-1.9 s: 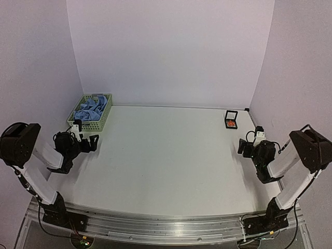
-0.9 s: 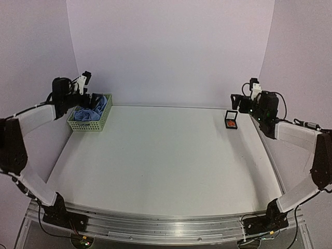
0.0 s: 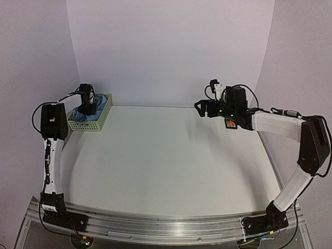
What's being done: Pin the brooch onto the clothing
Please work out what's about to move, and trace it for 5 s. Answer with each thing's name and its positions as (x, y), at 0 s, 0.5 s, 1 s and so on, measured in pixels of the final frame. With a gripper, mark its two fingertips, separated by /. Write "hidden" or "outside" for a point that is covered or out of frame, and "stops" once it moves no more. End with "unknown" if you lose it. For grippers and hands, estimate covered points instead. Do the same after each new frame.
light blue button-up shirt: (90, 110) (90, 100) (114, 115) (139, 143) (134, 170) (131, 172) (132, 173) (132, 173) (132, 172) (142, 160) (154, 58)
robot's left gripper: (90, 112)/(91, 112) (84, 83)/(84, 83) (110, 39)/(111, 40) (144, 114)/(145, 115) (140, 148)/(141, 149) (141, 149)/(141, 149) (129, 120)/(136, 129) (146, 127)/(152, 134) (154, 135)/(155, 136) (153, 118)/(154, 118) (118, 2)/(118, 2)
robot's right gripper: (195, 105)/(211, 103) (191, 101)/(207, 99) (184, 83)/(199, 83) (193, 106)/(204, 109) (169, 153)/(181, 162) (162, 158)/(168, 163) (172, 154)/(172, 154) (175, 159)/(175, 159) (177, 152)/(177, 152) (180, 114)/(180, 114) (199, 5)/(199, 5)

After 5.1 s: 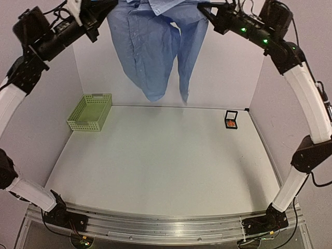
light blue button-up shirt: (156, 44) (163, 105) (169, 171) (173, 184) (175, 184) (175, 184) (175, 184) (169, 136) (162, 76) (161, 103) (160, 151)
robot's left gripper: (118, 2)/(118, 2) (126, 42)/(127, 42) (155, 115)/(155, 116) (172, 144)/(176, 158) (144, 117)/(150, 121) (153, 139)/(159, 147) (158, 149)/(158, 150) (133, 85)/(133, 85) (106, 11)/(106, 12) (94, 28)/(94, 28) (112, 90)/(113, 91)
robot's right gripper: (199, 5)/(199, 5) (212, 25)/(213, 25) (192, 98)/(192, 98) (200, 128)/(200, 128) (198, 129)/(198, 129) (198, 128)/(198, 128) (199, 123)/(199, 123) (197, 86)/(198, 86) (217, 24)/(217, 24) (230, 26)/(230, 26) (198, 91)/(198, 91)

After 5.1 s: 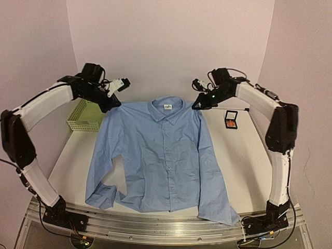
light blue button-up shirt: (159, 158) (159, 157) (159, 141) (159, 73) (155, 69) (162, 123) (164, 160) (165, 155) stops
robot's left gripper: (119, 104)/(120, 104) (132, 117)/(132, 117) (132, 102)/(132, 103) outside outside (95, 43)/(95, 43) (124, 104)/(125, 104) (130, 106)/(130, 106) (125, 99)/(132, 103) (122, 111)/(128, 114) (133, 146)/(135, 151)
robot's right gripper: (193, 107)/(194, 107) (193, 122)/(193, 122) (194, 108)/(194, 108) (211, 7)/(211, 7) (220, 9)/(220, 9) (209, 48)/(209, 48) (190, 102)/(190, 102) (190, 104)/(190, 104) (195, 102)/(202, 106) (201, 100)/(210, 103) (196, 146)/(196, 146)

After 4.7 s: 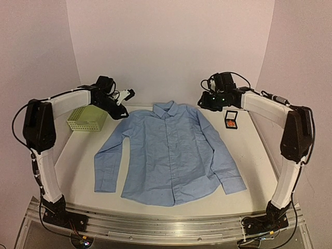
light blue button-up shirt: (167, 155) (167, 155) (167, 155) (165, 156) (163, 156) (163, 156) (163, 156) (164, 155) (161, 158) (157, 162) (157, 163)
robot's left gripper: (124, 114)/(127, 117) (138, 161)/(139, 166) (136, 168)/(137, 173) (130, 169)/(131, 174) (121, 166)/(122, 172) (124, 159)/(124, 170) (123, 181)/(122, 192) (123, 182)/(121, 193) (114, 188)/(112, 199) (109, 193)/(106, 204) (118, 162)/(116, 177)
robot's right gripper: (199, 104)/(203, 105) (200, 160)/(200, 160) (215, 172)/(215, 172) (214, 185)/(214, 185) (225, 197)/(225, 197) (229, 166)/(239, 169) (234, 182)/(247, 185) (250, 163)/(260, 167) (260, 152)/(268, 155) (264, 152)/(272, 155) (231, 107)/(242, 109)

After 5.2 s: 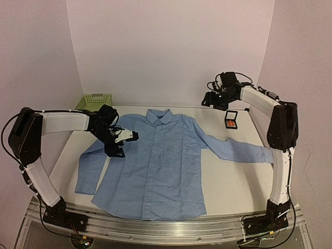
robot's left gripper: (122, 146)/(124, 157) (123, 152)/(125, 163) (123, 152)/(125, 162) (124, 152)/(126, 162) (125, 152)/(126, 162) (158, 115)/(161, 123) (173, 122)/(177, 129) (165, 121)/(168, 127) (165, 118)/(169, 126) (144, 104)/(149, 114) (71, 149)/(82, 158)
robot's right gripper: (203, 104)/(214, 107) (189, 121)/(197, 124) (193, 122)/(195, 123) (202, 117)/(202, 117) (209, 112)/(218, 113) (238, 131)/(238, 131) (239, 146)/(240, 146) (253, 144)/(253, 144) (251, 141)/(251, 141) (227, 124)/(228, 124) (177, 147)/(178, 147)

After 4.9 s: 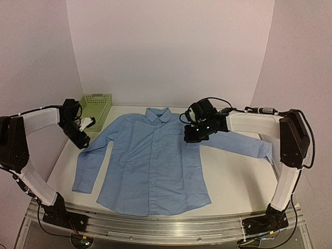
robot's left gripper: (78, 137)/(88, 146) (73, 165)/(82, 173) (66, 155)/(74, 163) (73, 163)/(80, 173) (117, 115)/(121, 120) (140, 113)/(145, 118) (144, 116)/(148, 120) (144, 113)/(148, 118) (143, 113)/(148, 117) (146, 99)/(152, 105) (137, 114)/(142, 120)
robot's right gripper: (185, 139)/(186, 139) (179, 172)/(179, 172) (186, 175)/(186, 175) (177, 157)/(178, 157) (188, 115)/(188, 115) (186, 125)/(186, 125) (179, 144)/(179, 144) (186, 166)/(186, 166) (185, 162)/(185, 162) (230, 128)/(230, 128) (257, 145)/(257, 145)

